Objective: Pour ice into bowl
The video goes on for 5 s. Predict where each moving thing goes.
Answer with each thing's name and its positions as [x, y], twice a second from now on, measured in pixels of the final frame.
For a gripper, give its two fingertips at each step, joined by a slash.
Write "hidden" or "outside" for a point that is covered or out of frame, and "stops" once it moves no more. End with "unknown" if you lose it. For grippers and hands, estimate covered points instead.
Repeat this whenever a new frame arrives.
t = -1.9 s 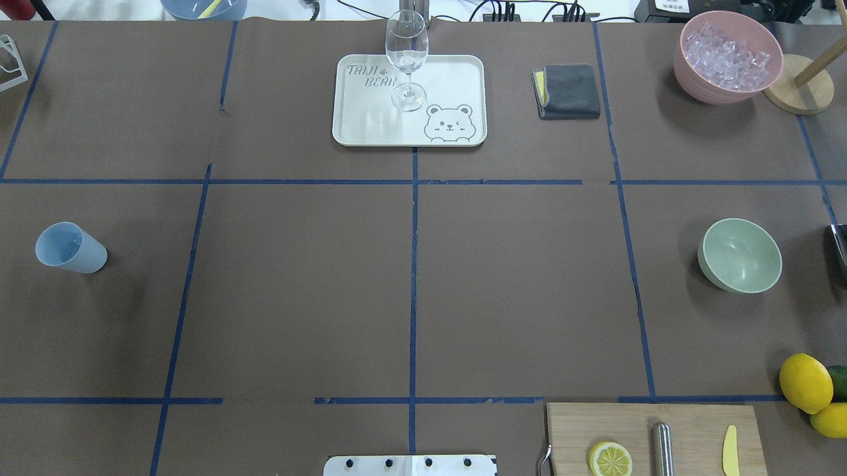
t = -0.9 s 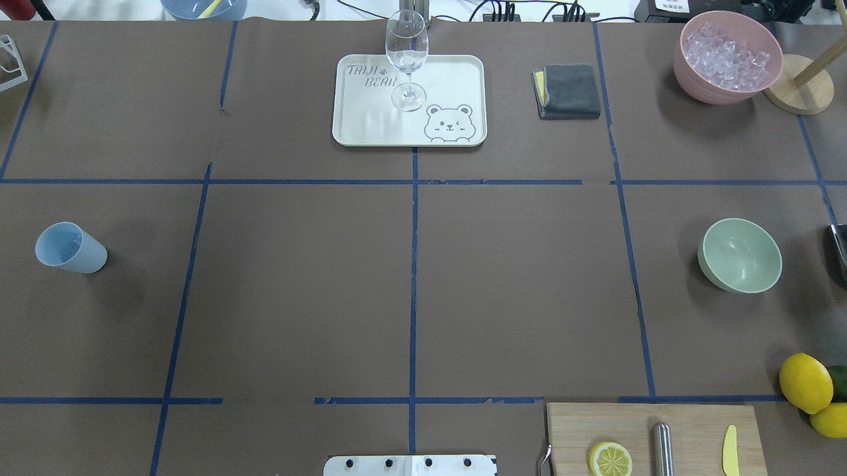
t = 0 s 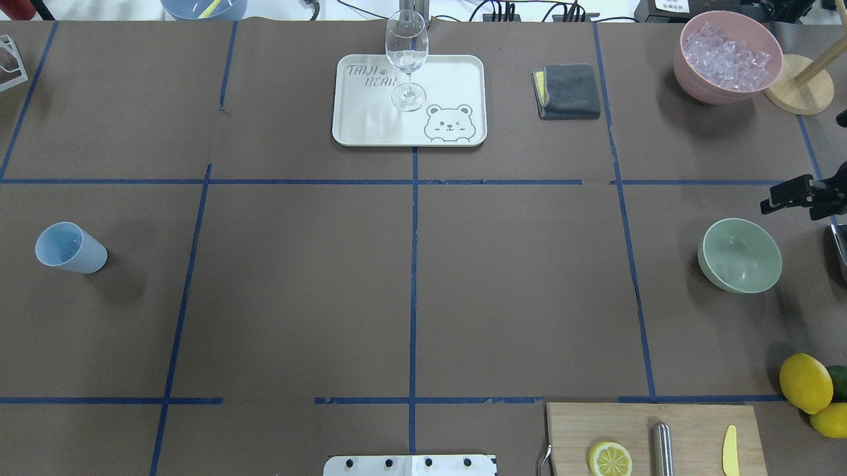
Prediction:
light green bowl: [740, 255] [740, 255] [740, 255] [739, 255] [729, 255] [687, 232] [553, 233] [419, 235] [342, 239] [313, 246] [300, 251]
robot's left gripper: outside outside outside outside outside/[9, 154] outside/[56, 210] outside/[52, 243] [1, 255]/[61, 256] [16, 283]/[74, 282] [9, 288]/[66, 287] [6, 283]/[62, 282]
robot's right gripper: [766, 208]/[813, 214] [760, 247]/[807, 252] [754, 261]/[797, 265] [755, 264]/[786, 267] [757, 260]/[759, 260] [715, 235]/[717, 235] [575, 236]/[577, 237] [443, 255]/[445, 255] [360, 253]/[362, 253] [333, 258]/[335, 259] [322, 261]/[332, 266]

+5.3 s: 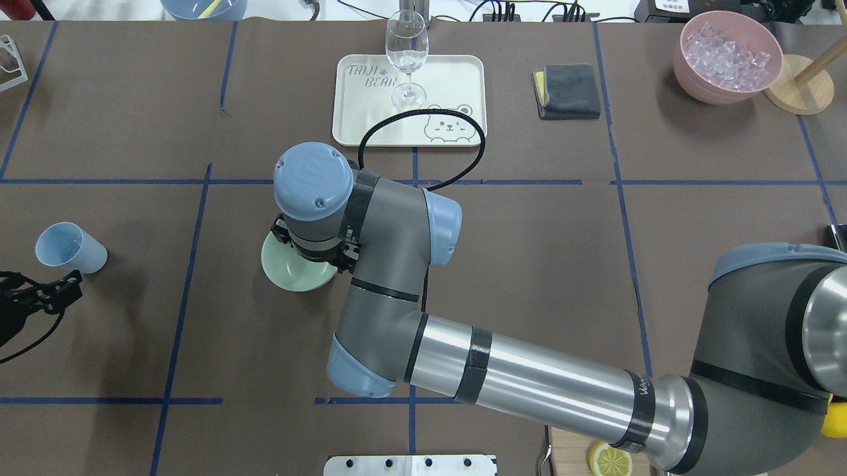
light blue cup: [71, 249] [72, 248] [72, 247] [73, 246] [73, 246] [72, 245] [79, 237] [116, 225] [159, 214] [194, 203] [229, 197]
clear ice cubes: hidden hidden hidden hidden hidden hidden hidden [135, 219] [161, 214] [195, 204] [228, 199]
robot's left gripper: [22, 277]/[76, 275] [25, 263]/[80, 261] [46, 258]/[99, 256] [49, 253]/[102, 251] [57, 253]/[108, 252] [61, 249]/[108, 249] [70, 239]/[106, 240] [104, 222]/[141, 228] [158, 206]/[195, 220] [180, 193]/[217, 212] [209, 187]/[244, 208]
robot's right gripper: [306, 251]/[339, 266] [310, 236]/[360, 259] [338, 234]/[391, 255] [354, 230]/[407, 251] [368, 231]/[422, 252] [379, 235]/[433, 256] [395, 240]/[450, 261] [437, 251]/[493, 270] [454, 248]/[509, 264] [461, 238]/[516, 252] [462, 237]/[517, 251]

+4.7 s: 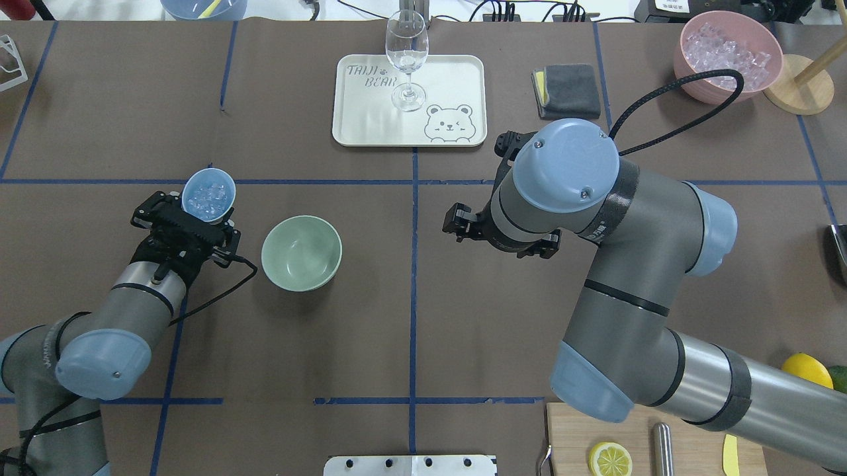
light blue cup: [208, 198] [245, 198] [264, 217] [270, 222] [257, 223] [245, 224] [235, 224] [235, 222] [237, 219] [237, 216] [238, 212]
clear ice cubes: [208, 200] [244, 201] [264, 218] [275, 225] hidden hidden hidden [298, 254] [306, 257] stops
robot's left gripper: [192, 189]/[229, 209] [221, 189]/[254, 211] [239, 203]/[266, 228] [248, 202]/[264, 230] [238, 201]/[244, 230] [232, 201]/[232, 230] [228, 203]/[224, 232] [230, 202]/[225, 231] [231, 198]/[226, 226] stops
robot's right gripper: [462, 237]/[517, 251] [462, 237]/[517, 251] [461, 237]/[516, 251] [447, 231]/[499, 246] [440, 231]/[492, 245] stops

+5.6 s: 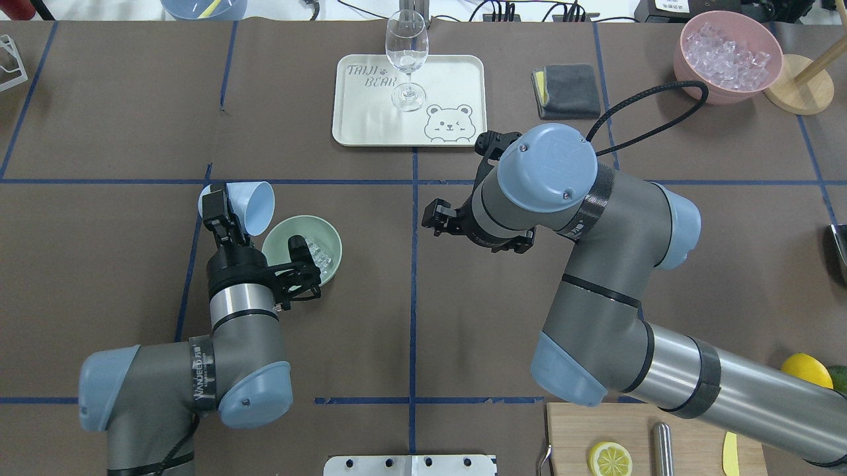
light blue cup: [240, 206] [205, 213] [163, 227] [119, 237] [91, 241] [74, 244] [63, 248] stops
robot's left gripper: [219, 186]/[234, 214] [182, 194]/[207, 221] [141, 213]/[171, 239] [95, 227]/[130, 250] [78, 238]/[116, 252] [70, 248]/[106, 252] [60, 249]/[96, 252] [46, 253]/[96, 258] [40, 258]/[91, 265] [11, 259]/[64, 269] outside/[49, 243]
robot's right gripper: [439, 231]/[492, 246] [439, 232]/[492, 247] [440, 232]/[492, 247] [440, 232]/[492, 247] [440, 232]/[492, 247] [440, 231]/[493, 246] [439, 232]/[493, 247] [439, 232]/[493, 247] [439, 232]/[493, 247] [436, 238]/[489, 253] [407, 241]/[460, 255]

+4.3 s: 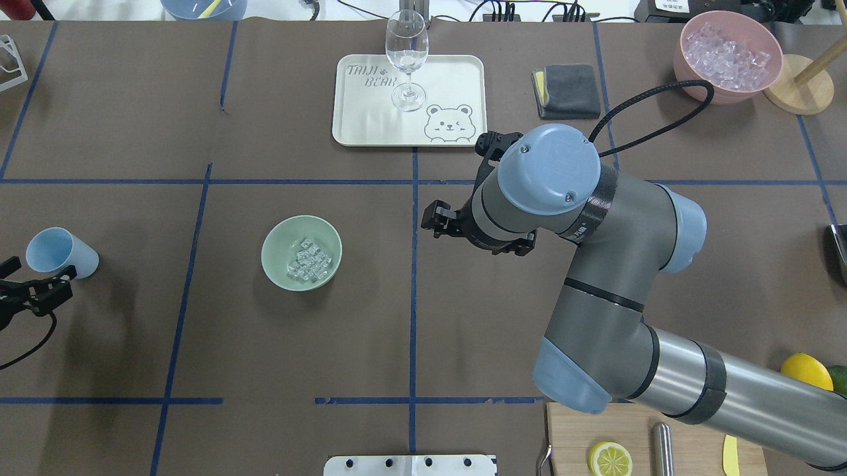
light green bowl: [302, 253] [302, 253] [302, 253] [302, 253] [304, 250] [311, 241] [317, 232] [439, 230] [563, 230] [680, 231] [735, 252]
clear ice cubes: [308, 260] [308, 260] [308, 260] [308, 260] [310, 258] [316, 250] [323, 242] [437, 242] [554, 241] [664, 243] [718, 264]
robot's left gripper: [21, 260]/[73, 269] outside/[45, 256] outside/[49, 207] outside/[33, 180] outside/[15, 192] outside/[5, 194] outside outside outside outside outside
robot's right gripper: [439, 233]/[492, 248] [421, 243]/[475, 257] [381, 234]/[433, 247] [327, 227]/[378, 238] [314, 251]/[362, 259] [333, 263]/[344, 265] [356, 240]/[359, 240] [466, 217]/[469, 217] [593, 207]/[596, 208] [710, 235]/[713, 235] [766, 258]/[769, 258]

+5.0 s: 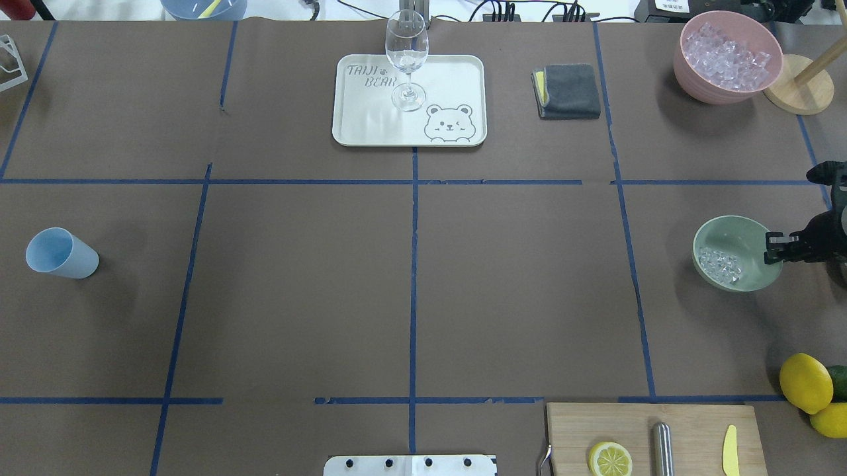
robot's right gripper: [766, 258]/[770, 259] [781, 247]/[813, 250] outside outside outside outside outside outside outside outside outside

